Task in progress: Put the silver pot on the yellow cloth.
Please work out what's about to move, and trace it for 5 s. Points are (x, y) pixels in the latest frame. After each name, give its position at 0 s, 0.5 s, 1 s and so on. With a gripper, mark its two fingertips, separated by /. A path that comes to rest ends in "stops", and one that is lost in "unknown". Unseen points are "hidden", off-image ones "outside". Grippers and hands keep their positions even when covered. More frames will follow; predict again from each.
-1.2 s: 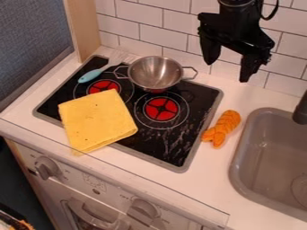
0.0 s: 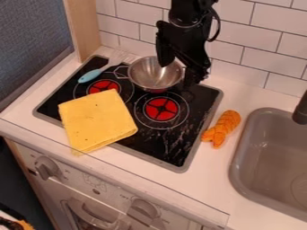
silver pot: (155, 74) (155, 74) (156, 73) (158, 72) (160, 71) (162, 74) (156, 55) (133, 58) (87, 71) (70, 84) (76, 94)
black robot gripper: (163, 65)/(188, 85) (160, 73)/(188, 93) (160, 78)/(186, 95) (167, 78)/(183, 90) (174, 79)/(180, 85) (175, 79)/(182, 85) (172, 65)/(178, 72) (153, 69)/(159, 77) (113, 84)/(120, 93) (97, 96)/(104, 105) (100, 105)/(107, 115)

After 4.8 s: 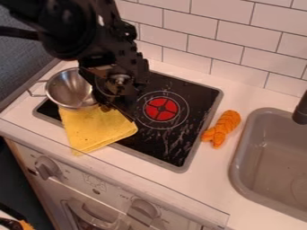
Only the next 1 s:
silver pot: (73, 89) (81, 99) (85, 106)
black robot gripper: (98, 101)/(106, 111) (102, 110)/(111, 121) (99, 112)/(119, 128)

